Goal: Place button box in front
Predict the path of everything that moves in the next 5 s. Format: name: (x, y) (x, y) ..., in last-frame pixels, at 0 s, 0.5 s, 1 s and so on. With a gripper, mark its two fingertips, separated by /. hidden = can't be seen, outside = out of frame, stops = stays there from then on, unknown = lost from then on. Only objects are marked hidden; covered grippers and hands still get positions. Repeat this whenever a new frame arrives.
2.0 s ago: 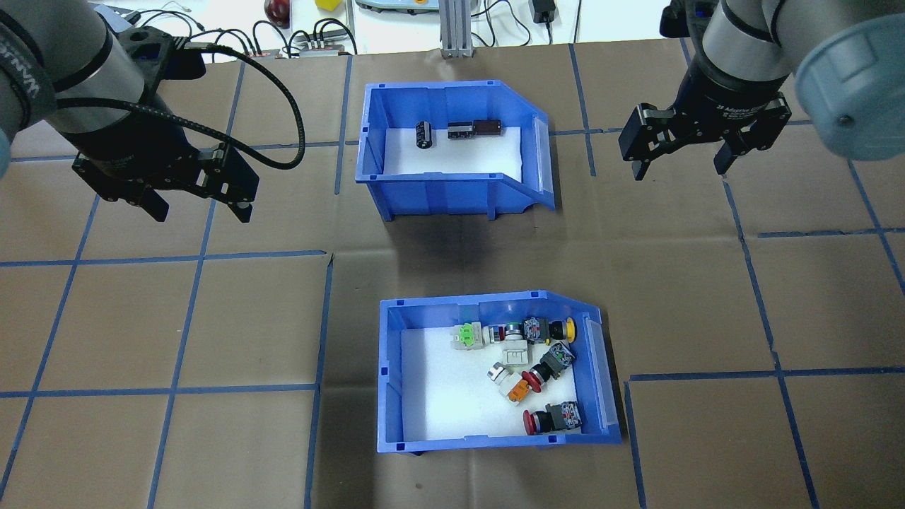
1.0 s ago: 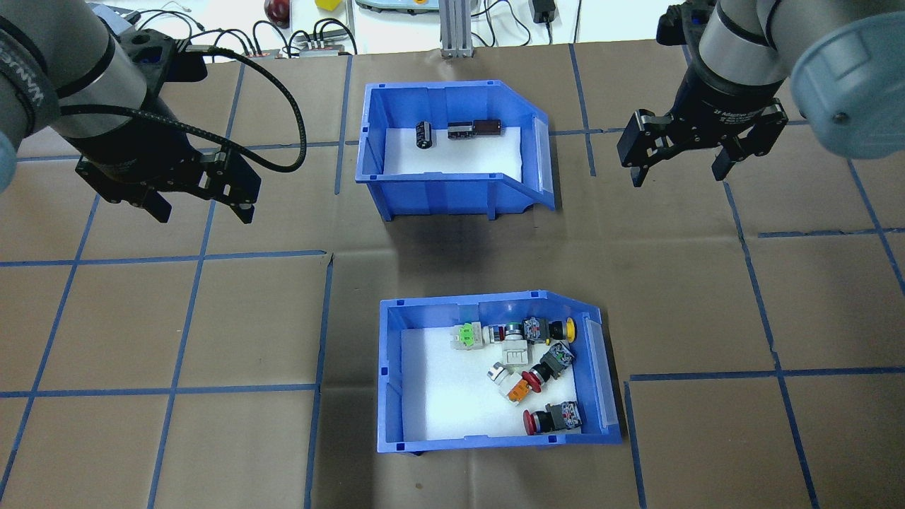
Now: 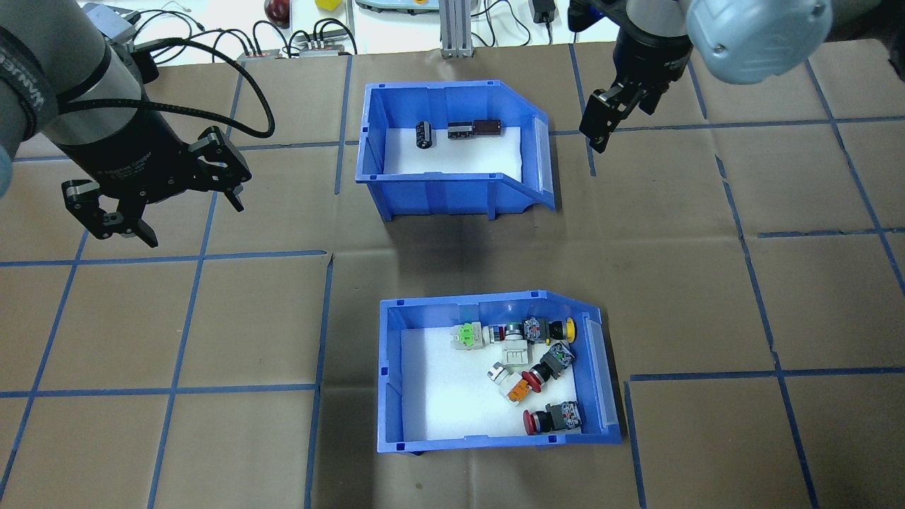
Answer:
blue bin with buttons: (496, 372) (496, 372) (496, 372) (496, 372) (496, 372) (496, 372) (496, 372) (496, 372) (496, 372) (488, 358) (450, 299)
blue bin with capacitors: (455, 148) (455, 148) (455, 148) (455, 148) (455, 148) (455, 148) (457, 146) (495, 102) (593, 63) (700, 80) (739, 142)
robot's left gripper: (157, 236)/(236, 206) (204, 293)/(265, 236) (291, 389)/(321, 318) (365, 449)/(376, 373) (416, 472)/(416, 397) (459, 474)/(455, 402) (474, 486)/(469, 415) (484, 465)/(481, 423) (485, 447)/(485, 446) (484, 433)/(484, 433) (429, 372)/(429, 372)
robot's right gripper: (600, 148)/(647, 113) (534, 130)/(559, 84) (454, 142)/(461, 95) (431, 179)/(428, 134) (435, 200)/(432, 156) (439, 194)/(438, 180) (438, 185)/(438, 181) (473, 143)/(473, 140) (581, 100)/(581, 97) (696, 122)/(696, 118) (746, 189)/(745, 185)

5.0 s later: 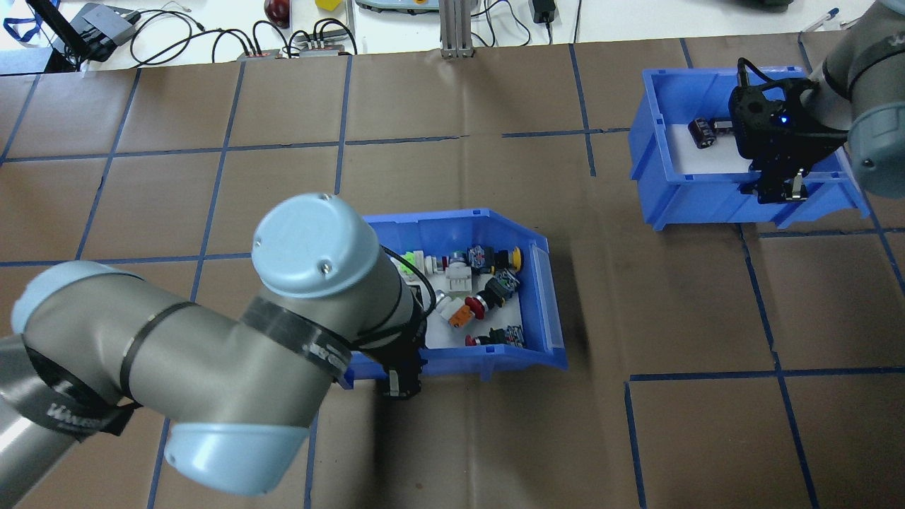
blue bin with buttons: (447, 294) (428, 210) (444, 158) (455, 150) (465, 151) (470, 156) stops
blue bin with capacitors: (742, 147) (740, 167) (738, 171) (737, 171) (737, 171) (737, 171) (735, 174) (726, 212) (704, 246) (673, 271) (616, 280)
robot's left gripper: (423, 363)/(423, 363) (402, 265)/(402, 265) (426, 202)/(426, 201) (443, 189)/(443, 187) (451, 195)/(453, 186) (453, 213)/(462, 172) (442, 201)/(453, 155) (309, 193)/(353, 145) (190, 185)/(267, 171) (170, 178)/(245, 187) (183, 182)/(255, 192)
robot's right gripper: (747, 193)/(746, 189) (747, 218)/(745, 214) (746, 220)/(744, 216) (745, 220)/(744, 216) (746, 219)/(745, 215) (746, 219)/(745, 215) (745, 222)/(744, 218) (737, 263)/(736, 258) (716, 317)/(716, 312) (679, 338)/(678, 332) (603, 345)/(603, 338)

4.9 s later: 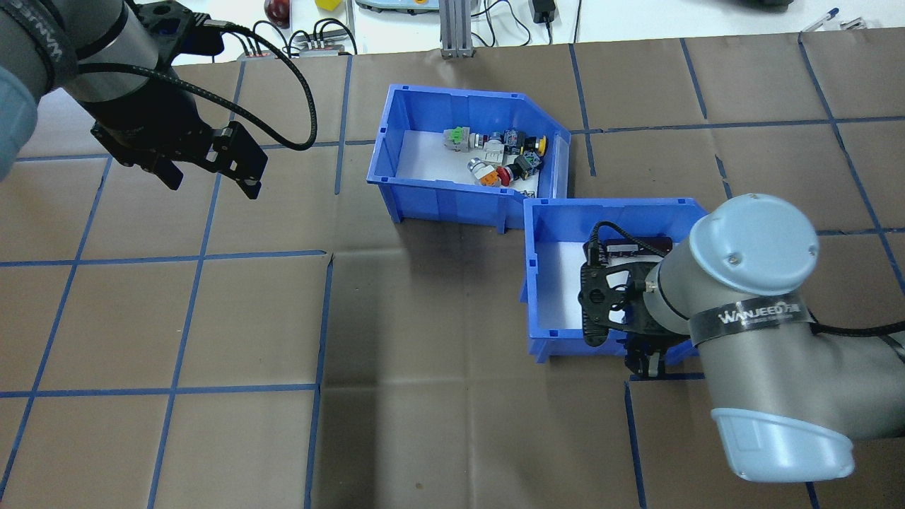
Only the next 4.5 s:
blue bin with capacitors: (633, 277) (545, 291) (512, 302) (512, 305) stops
robot's left gripper: (181, 182)/(253, 191) (184, 175)/(256, 185) (186, 173)/(257, 183) (185, 167)/(255, 177) (158, 165)/(234, 174) (153, 166)/(231, 172) (165, 171)/(242, 173) (177, 176)/(253, 174) stops
robot's right gripper: (620, 344)/(620, 337) (529, 356)/(529, 350) (499, 368)/(498, 361) (498, 377)/(497, 359) (499, 397)/(498, 333) (508, 375)/(508, 308) (568, 304)/(584, 239) (631, 233)/(680, 186) (642, 189)/(717, 178) (631, 156)/(707, 155)

